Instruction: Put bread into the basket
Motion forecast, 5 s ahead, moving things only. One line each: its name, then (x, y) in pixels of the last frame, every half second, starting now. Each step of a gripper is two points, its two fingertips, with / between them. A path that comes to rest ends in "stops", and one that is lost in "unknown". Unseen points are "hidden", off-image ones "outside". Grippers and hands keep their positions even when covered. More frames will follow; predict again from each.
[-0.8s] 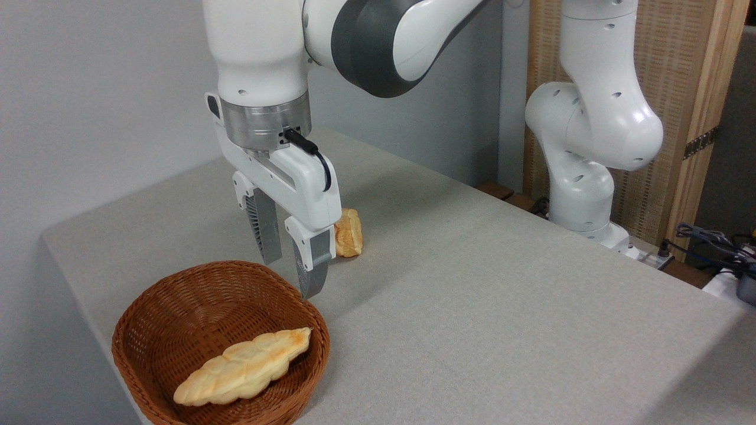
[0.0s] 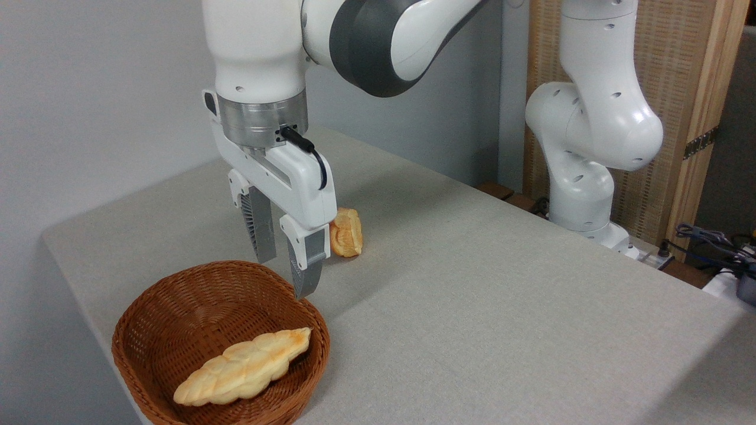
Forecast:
golden round bread roll: (344, 233) (344, 233) (344, 233) (344, 232) (344, 231) (344, 229) (342, 229) (344, 231) (346, 232) (346, 233) (320, 221)
robot gripper: (267, 261)/(305, 296) (269, 259)/(306, 293) (285, 241)/(331, 264) (300, 234)/(345, 249) (316, 228)/(360, 234) (324, 225)/(367, 227) (321, 228)/(363, 231) (327, 229)/(354, 231) (330, 229)/(350, 231) (331, 229)/(348, 231) (304, 211)/(320, 216)

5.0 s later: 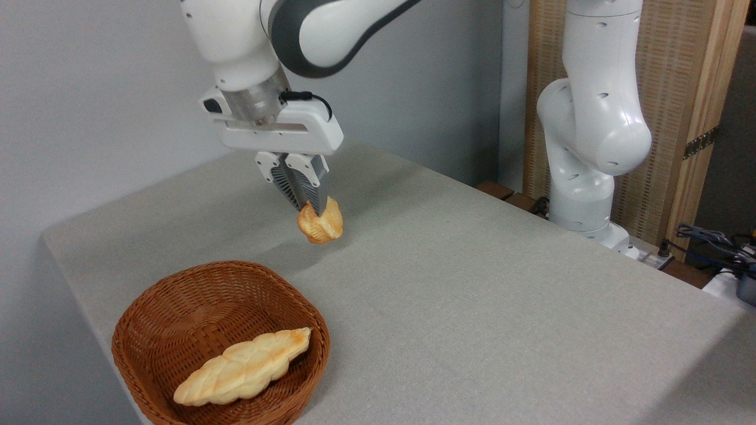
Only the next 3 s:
golden round bread roll: (320, 221) (266, 237) (261, 267) (257, 296) (254, 314) stops
robot gripper: (304, 211)/(320, 216) (250, 221)/(269, 228) (249, 233)/(275, 248) (249, 245)/(280, 269) (262, 257)/(298, 287) (270, 260)/(307, 291) (272, 264)/(313, 295)

